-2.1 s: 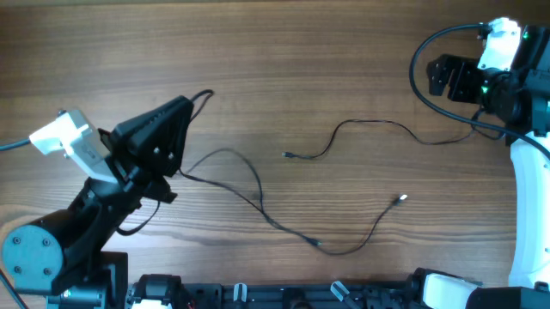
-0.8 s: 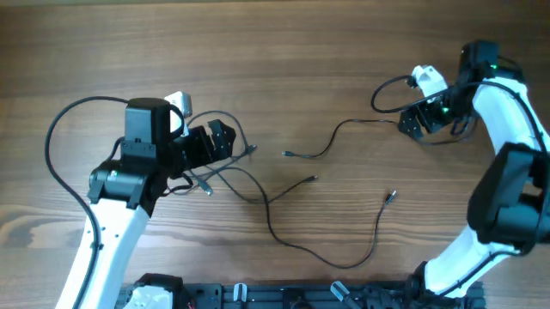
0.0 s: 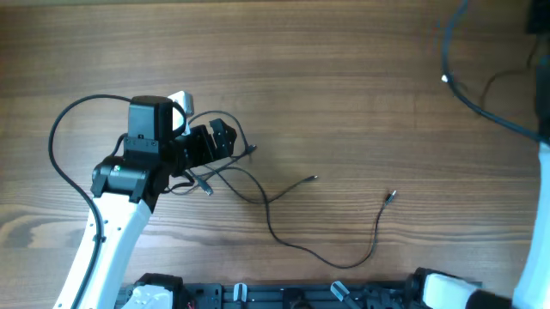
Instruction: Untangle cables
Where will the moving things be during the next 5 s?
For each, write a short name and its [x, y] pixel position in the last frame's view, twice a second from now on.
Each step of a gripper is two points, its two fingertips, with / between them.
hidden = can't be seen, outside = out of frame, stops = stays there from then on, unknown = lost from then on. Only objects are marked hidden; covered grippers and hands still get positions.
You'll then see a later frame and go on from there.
thin black cable: [503, 79] hidden [547, 146] [543, 105] hidden [543, 105] [543, 105] [543, 105] [543, 105] hidden [543, 105]
thicker black cable: [228, 161] [228, 161] [228, 161] [228, 161] [228, 161] [228, 161] [228, 161] [227, 158] [255, 134] [402, 73] hidden
long black USB cable: [266, 204] [266, 204] [266, 204] [266, 204] [266, 204] [266, 204] [266, 204] [267, 204] [278, 196] [332, 154] [332, 154]
robot's left gripper: [197, 144]/[235, 133] [197, 144]/[235, 133] [197, 144]/[235, 133] [197, 144]/[235, 133] [181, 144]/[220, 131] [92, 169]/[131, 142] stops
robot's right gripper: outside outside outside [547, 106]/outside [378, 72]/[407, 84] [261, 78]/[293, 104] [211, 135]/[229, 160] [225, 150]/[231, 160] [269, 29]/[269, 30] outside outside

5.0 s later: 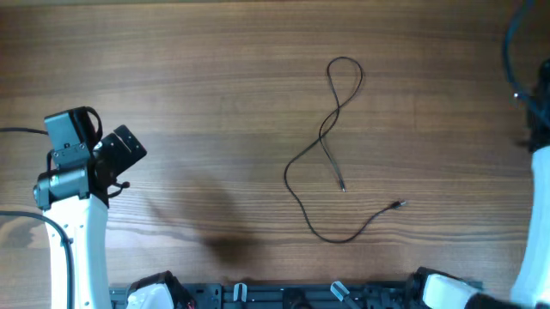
long black USB cable: [332, 154] [332, 154] [332, 154] [331, 153] [330, 146] [352, 133] [459, 118] [510, 163] [518, 165] [508, 177] [504, 182]
robot's right gripper: outside outside [413, 47]/[442, 65] [357, 70]/[380, 84] [325, 79]/[334, 84] outside outside outside outside [449, 65]/[483, 84] [360, 80]/[401, 78]

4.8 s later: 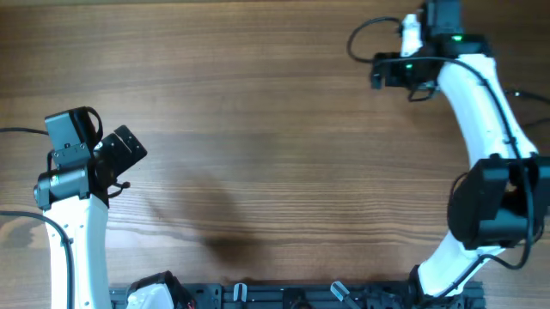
robot's left gripper: [92, 170]/[131, 142] [92, 170]/[131, 142] [92, 170]/[131, 142] [113, 109]/[156, 93] [121, 130]/[170, 131] [119, 151]/[169, 155] [146, 165]/[188, 161] stops
robot's right gripper: [372, 77]/[413, 78] [359, 75]/[400, 73] [359, 75]/[400, 73] [359, 75]/[400, 73] [359, 75]/[400, 73] [359, 75]/[400, 73] [359, 75]/[400, 73] [359, 75]/[400, 73] [359, 75]/[400, 73] [363, 41]/[407, 37] [381, 69]/[432, 61]

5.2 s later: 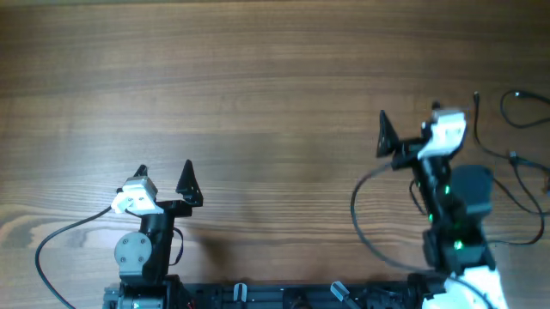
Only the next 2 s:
robot's right gripper: [383, 113]/[432, 105] [380, 155]/[427, 147] [381, 163]/[427, 154] stops

